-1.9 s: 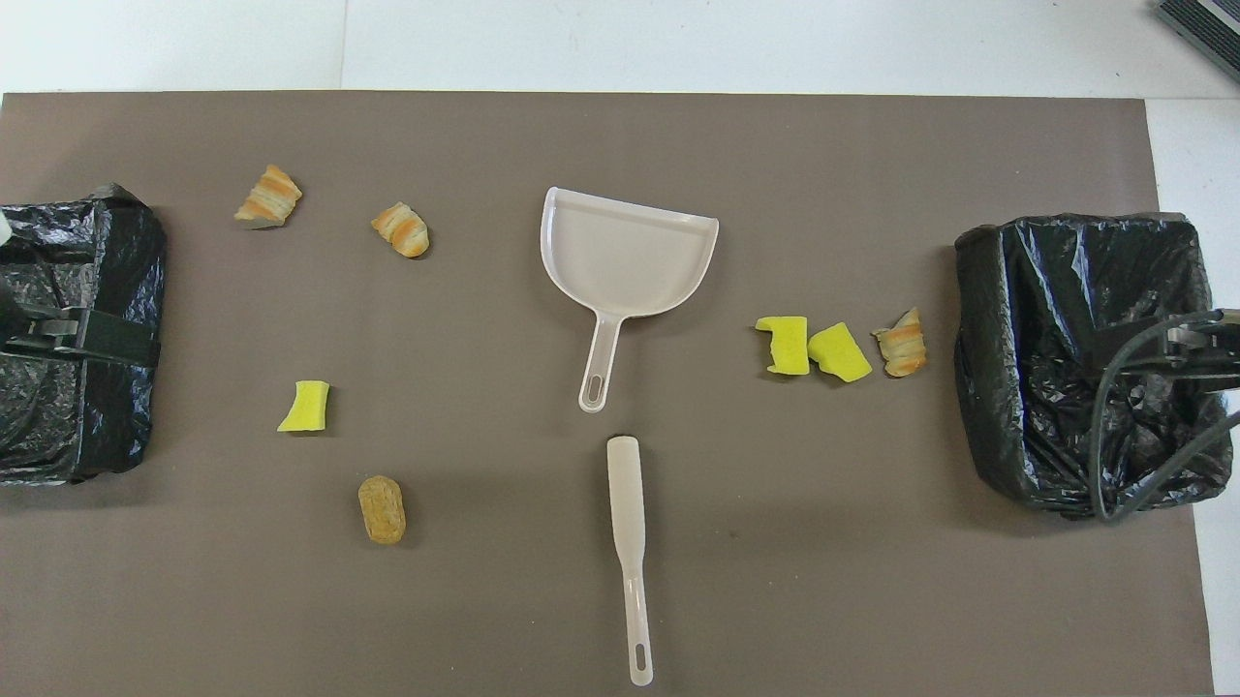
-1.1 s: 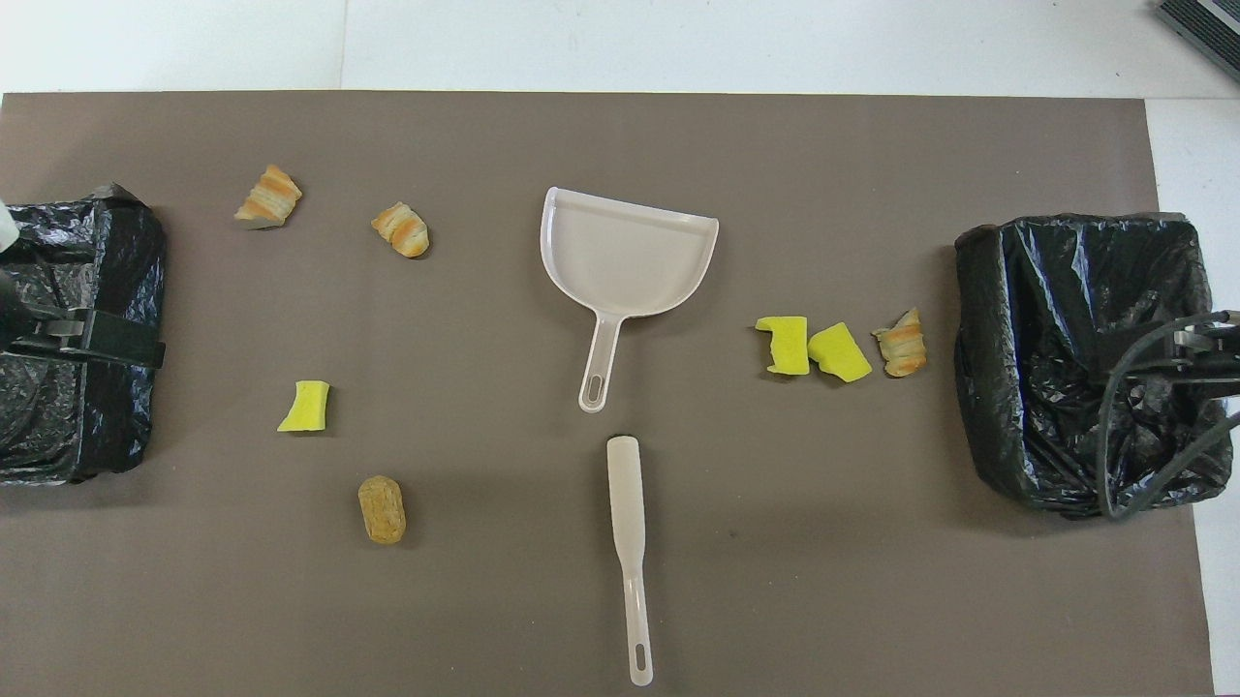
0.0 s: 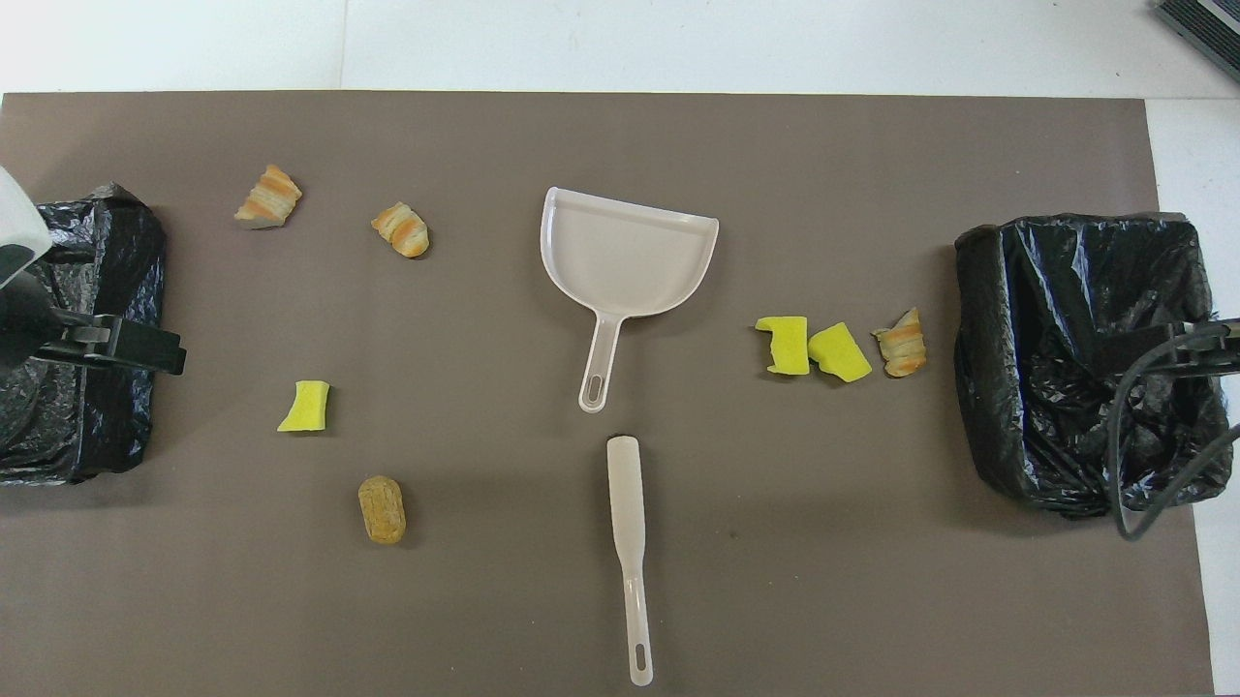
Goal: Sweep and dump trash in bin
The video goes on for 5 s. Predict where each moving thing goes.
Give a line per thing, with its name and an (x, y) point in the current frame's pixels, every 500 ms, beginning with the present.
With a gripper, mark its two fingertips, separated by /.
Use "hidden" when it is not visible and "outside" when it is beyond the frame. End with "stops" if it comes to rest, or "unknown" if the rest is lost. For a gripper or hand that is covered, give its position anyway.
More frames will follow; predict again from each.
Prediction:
beige dustpan: (624, 271) (624, 271) (624, 271) (624, 271) (624, 271) (624, 271) (624, 271) (624, 271) (625, 263) (632, 237) (660, 253)
beige hand brush: (630, 550) (630, 550) (630, 550) (630, 550) (630, 550) (630, 550) (633, 550) (653, 548) (653, 547) (650, 541) (620, 525)
robot's left gripper: (169, 359)/(64, 352) (292, 396)/(196, 373) (501, 497)/(415, 465) (657, 600)/(575, 581) (682, 629)/(605, 614) (680, 618)/(605, 605) (676, 617)/(630, 610) (663, 613)/(642, 610) stops
robot's right gripper: (1211, 361)/(1102, 363) (1210, 361)/(1101, 363) (1204, 356)/(1095, 359) (1075, 308)/(976, 307) (837, 273)/(755, 255) (664, 328)/(592, 305) (641, 363)/(572, 345) (643, 375)/(577, 359) (616, 372)/(591, 366) (652, 335)/(626, 333) (757, 311)/(734, 323)

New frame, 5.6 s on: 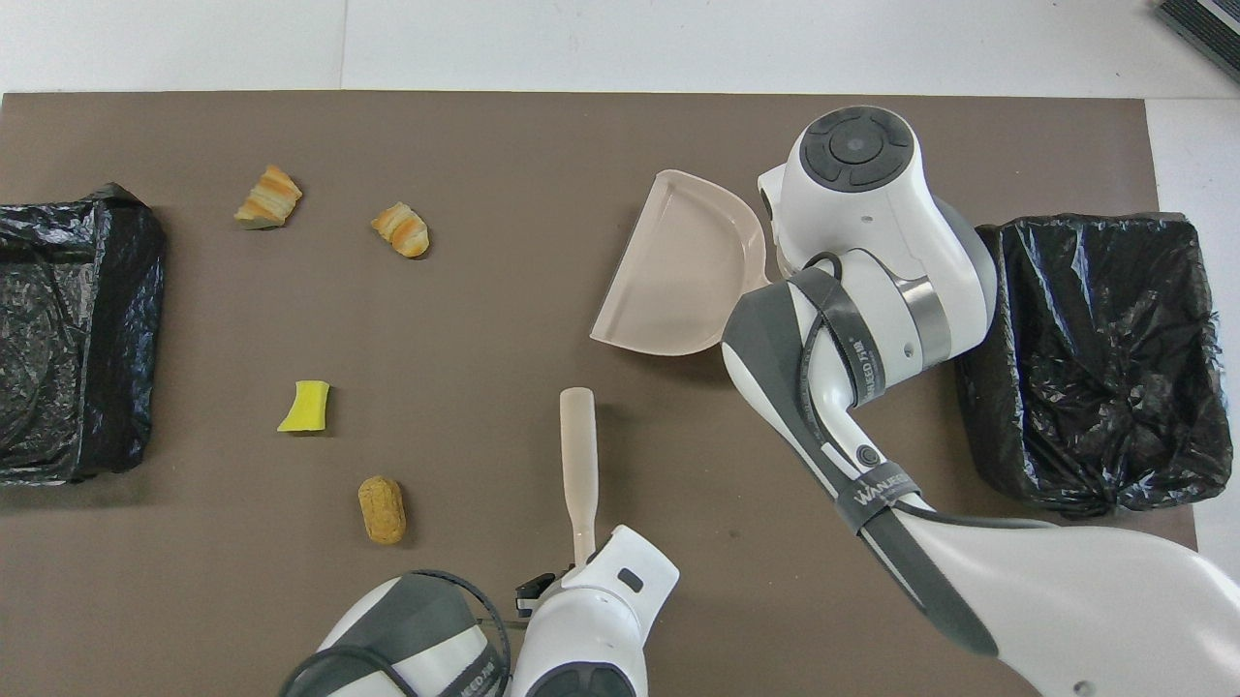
beige dustpan: (696, 273) (659, 324) (628, 367) (621, 376) stops
beige hand brush: (581, 503) (455, 427) (350, 345) (343, 237) (352, 216) (357, 262) (334, 263) (250, 186) (207, 185) (262, 233) (357, 292)
striped croissant piece: (269, 197) (269, 197) (269, 197) hidden hidden (269, 197) (269, 197) (269, 197) (273, 202) (321, 229) (410, 282)
small striped croissant piece: (401, 230) (401, 230) (401, 230) (401, 230) (406, 239) (427, 279) (446, 319) (446, 319) (446, 319) (446, 319) (465, 339)
robot's left gripper: (608, 572)/(586, 574) (464, 476)/(441, 478) (343, 418)/(320, 417) (313, 297)/(291, 293) (344, 253)/(326, 245) (318, 333)/(306, 319) (291, 314)/(276, 301) (220, 243)/(203, 231) (161, 239)/(143, 227) (230, 288)/(215, 276) (329, 349)/(314, 338)
robot's right gripper: (812, 304)/(802, 327) (803, 316)/(802, 340) (746, 361)/(745, 385) (738, 371)/(736, 395) stops

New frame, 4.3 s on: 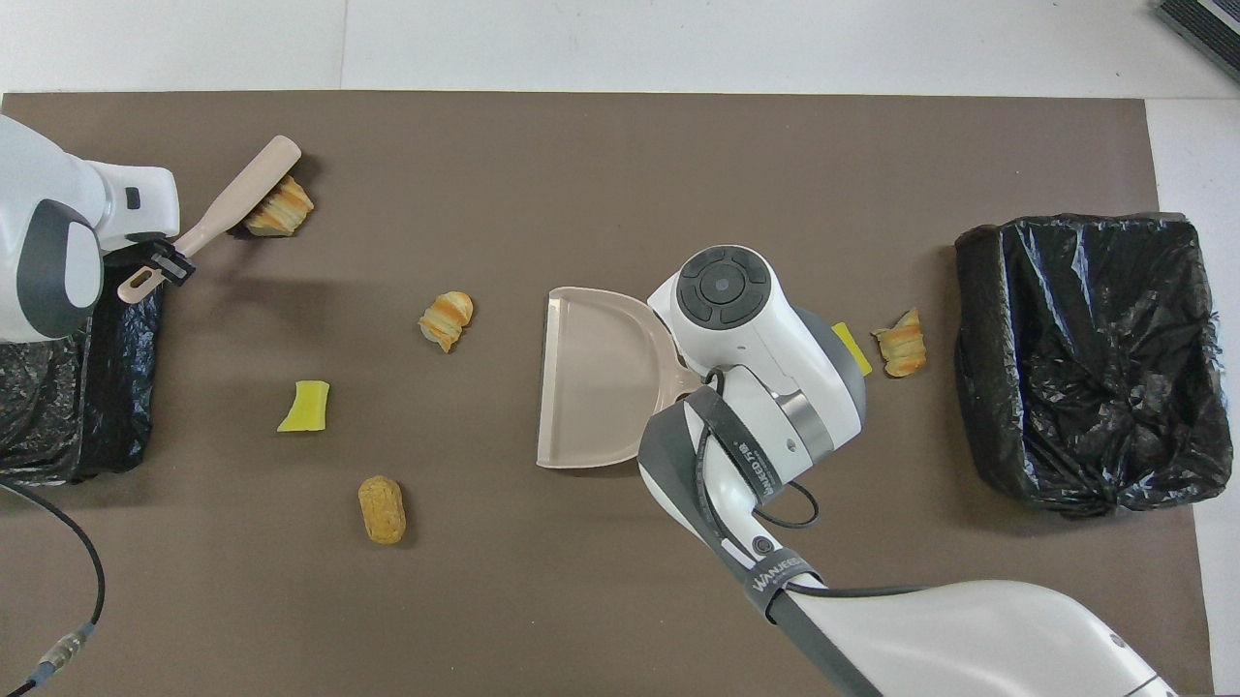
beige dustpan: (618, 379) (618, 379) (625, 384) (634, 390) (645, 395) (639, 400) stops
beige hand brush: (219, 211) (310, 258) (412, 334) (513, 409) (525, 421) (423, 412) (353, 445) (346, 520) (339, 549) (319, 462) (252, 411)
striped croissant piece: (279, 207) (368, 254) (457, 314) (557, 372) (654, 385) (647, 387) stops
small striped croissant piece: (446, 319) (446, 319) (491, 366) (554, 417) (647, 446) (644, 448) (639, 452) (642, 455) stops
yellow sponge piece: (306, 407) (306, 407) (306, 407) (306, 407) hidden (306, 407) (306, 407) (306, 407) (306, 407) (302, 401) (298, 381)
oval golden bread roll: (382, 509) (382, 509) (382, 509) (382, 509) (382, 509) (382, 509) (382, 509) (384, 510) (376, 489) (346, 414) (348, 375)
robot's left gripper: (186, 266)/(169, 254) (275, 311)/(260, 300) (386, 392)/(371, 382) (514, 476)/(495, 473) (560, 488)/(539, 490) (430, 469)/(409, 473) (353, 510)/(332, 508) (312, 587)/(293, 580) (301, 638)/(287, 626) (280, 526)/(267, 512) (218, 478)/(202, 466)
robot's right gripper: (732, 373)/(731, 397) (733, 374)/(731, 397) (734, 375)/(732, 398) (752, 379)/(751, 403) (761, 381)/(761, 405) (758, 382)/(759, 406) (747, 390)/(748, 414) (749, 392)/(749, 416) stops

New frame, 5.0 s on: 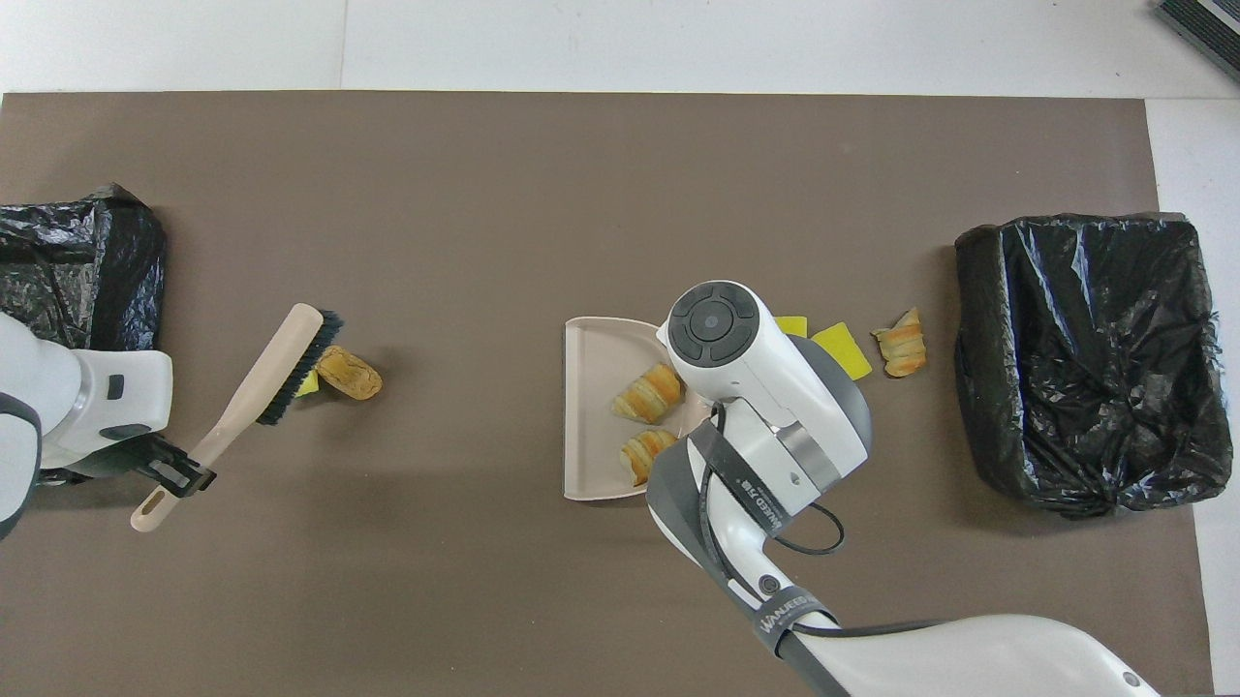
beige dustpan: (641, 409) (641, 409) (641, 409) (642, 408) (643, 406) (643, 405) (643, 405) (644, 403) (646, 401) (647, 401) (699, 366)
beige hand brush: (248, 409) (197, 401) (298, 430) (422, 461) (545, 478) (520, 435) (489, 383) (488, 362) (558, 426) (559, 432) (499, 389)
striped croissant piece: (649, 395) (649, 395) (649, 395) (649, 394) (652, 391) (655, 390) (657, 389) (659, 387) (666, 391) (666, 396) (713, 365)
small striped croissant piece: (649, 455) (649, 455) (649, 455) (649, 455) (651, 453) (651, 453) (651, 453) (652, 451) (656, 449) (657, 449) (702, 421)
yellow sponge piece: (298, 379) (298, 379) (366, 384) (461, 395) (590, 420) (594, 420) (597, 420) (598, 418) hidden (599, 447) (646, 415)
oval golden bread roll: (349, 374) (349, 375) (406, 373) (476, 367) (552, 347) (544, 332) (536, 319) (550, 329) (608, 361) (637, 370) (678, 326)
robot's left gripper: (213, 478)/(197, 466) (174, 468)/(155, 462) (267, 502)/(247, 502) (442, 523)/(421, 524) (565, 556)/(544, 552) (583, 551)/(560, 548) (492, 450)/(470, 448) (455, 407)/(436, 402) (551, 501)/(532, 492) (557, 498)/(536, 494) (503, 455)/(482, 452)
robot's right gripper: (757, 394)/(757, 418) (757, 394)/(757, 418) (757, 394)/(757, 418) (757, 394)/(758, 418) (760, 393)/(760, 416) (760, 393)/(761, 416) (761, 393)/(761, 416) (763, 392)/(763, 416) (764, 391)/(764, 415) (764, 391)/(765, 415) (790, 372)/(788, 397)

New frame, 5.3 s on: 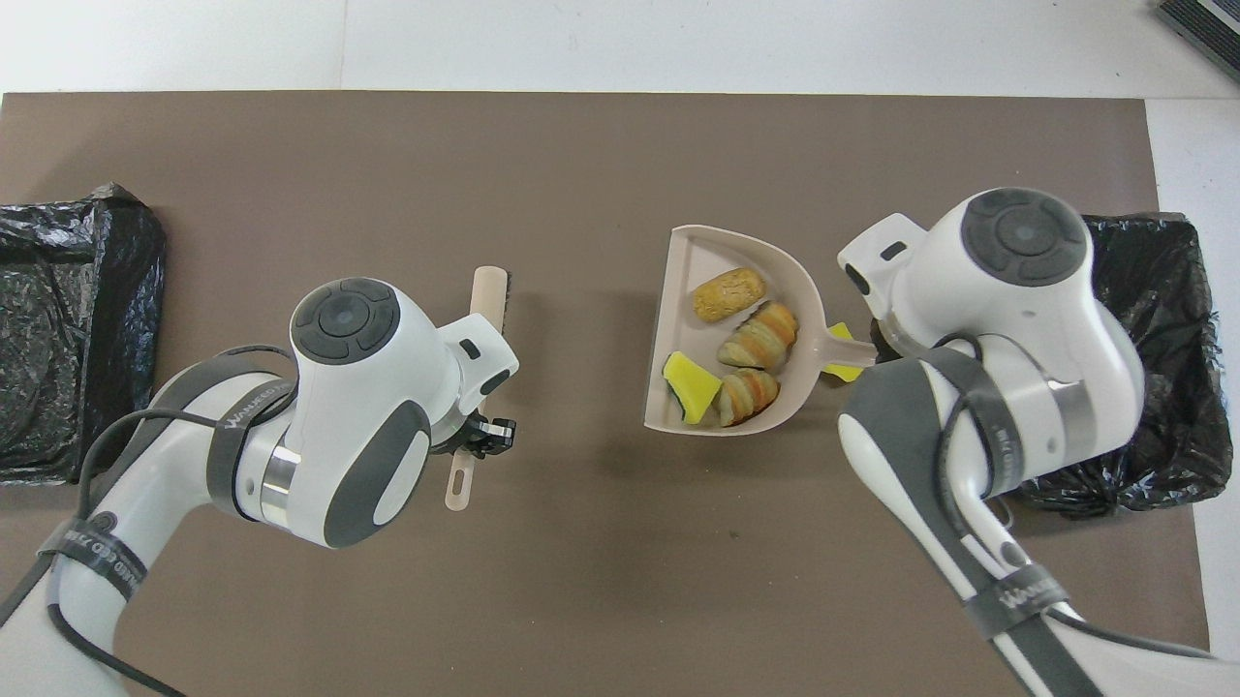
beige dustpan: (746, 335) (988, 312) (1173, 311) (1210, 324) (1196, 343) (1217, 348) (1226, 345) (1083, 302) (814, 245) (691, 233) (638, 230)
beige hand brush: (479, 378) (561, 456) (589, 478) stops
striped croissant piece: (759, 337) (995, 316) (1176, 316) (1215, 319) (1162, 337) (1115, 351) (1093, 352) stops
small striped croissant piece: (746, 395) (978, 378) (1166, 379) (1214, 384) (1169, 406) (1149, 418) (1149, 414) hidden (1149, 414) stops
yellow sponge piece: (690, 385) (925, 359) (1115, 362) (1149, 373) (1102, 391) (1089, 402) stops
oval golden bread roll: (727, 294) (969, 266) (1154, 265) (1174, 285) (1084, 313) (1041, 320) stops
robot's left gripper: (481, 443)/(460, 441) (579, 529)/(558, 529) (597, 540)/(577, 540) (598, 492)/(530, 501) (487, 391)/(414, 395) (416, 344)/(339, 343) (392, 340)/(315, 342) (271, 303)/(190, 307) (159, 340)/(60, 346) (168, 353)/(69, 355) (160, 358)/(58, 354)
robot's right gripper: (860, 351)/(857, 376) (1097, 338)/(1095, 364) outside outside outside outside outside (1207, 356)/(1186, 382) (859, 373)/(831, 379) (671, 349)/(645, 348) (618, 337)/(595, 335)

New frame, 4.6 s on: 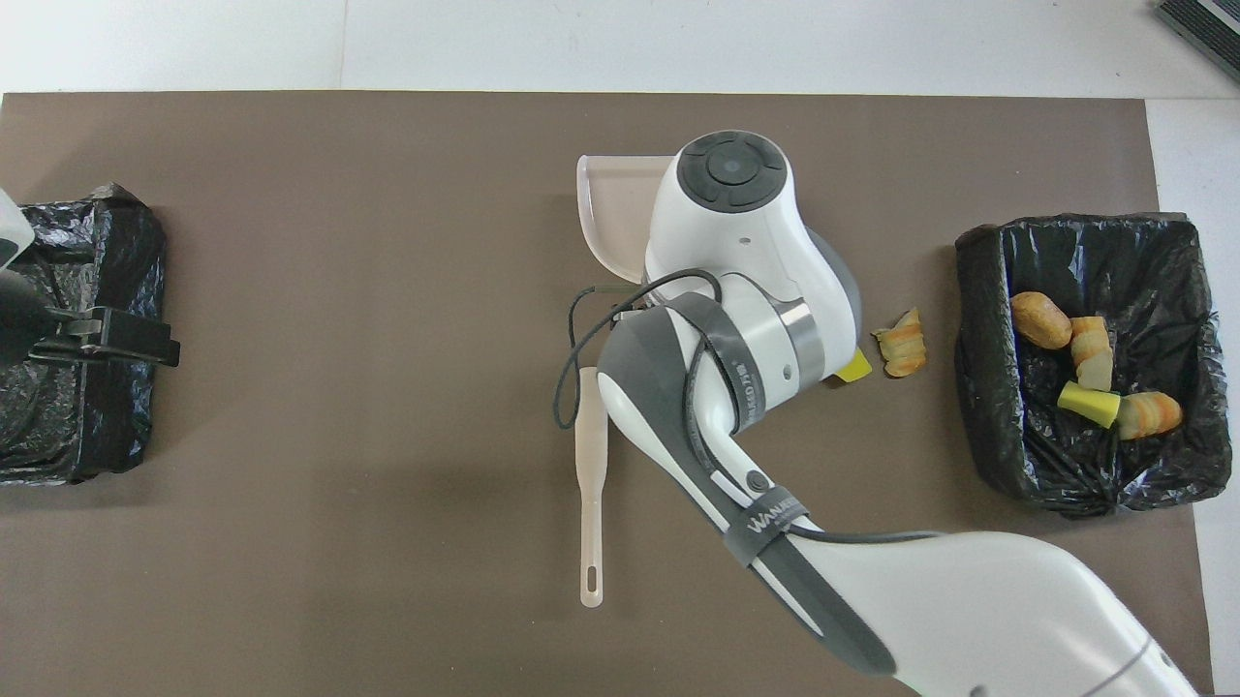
beige dustpan: (670, 230) (625, 230) (618, 233) (614, 236) (614, 236) (614, 236) (614, 236) (614, 236) (622, 236) (634, 236) (634, 236)
beige hand brush: (591, 476) (591, 476) (593, 476) (595, 476) (595, 476) (595, 477) (593, 478) (591, 478) (651, 457) (815, 398) (926, 357)
robot's left gripper: (166, 354)/(65, 353) (162, 360)/(60, 355) (151, 361)/(46, 356) (158, 356)/(54, 351) (157, 356)/(54, 351) (157, 357)/(54, 351) (157, 357)/(54, 351) (155, 356)/(51, 350) (160, 339)/(56, 331) (322, 298)/(225, 292) (521, 260)/(442, 280)
robot's right gripper: (641, 341)/(616, 339) (615, 338)/(592, 336) (636, 326)/(575, 323) (677, 382)/(597, 382) (648, 540)/(571, 549) (653, 568)/(580, 577) (633, 554)/(576, 561) (610, 553)/(589, 555) (683, 534)/(660, 533) (829, 494)/(806, 495) (995, 421)/(972, 427)

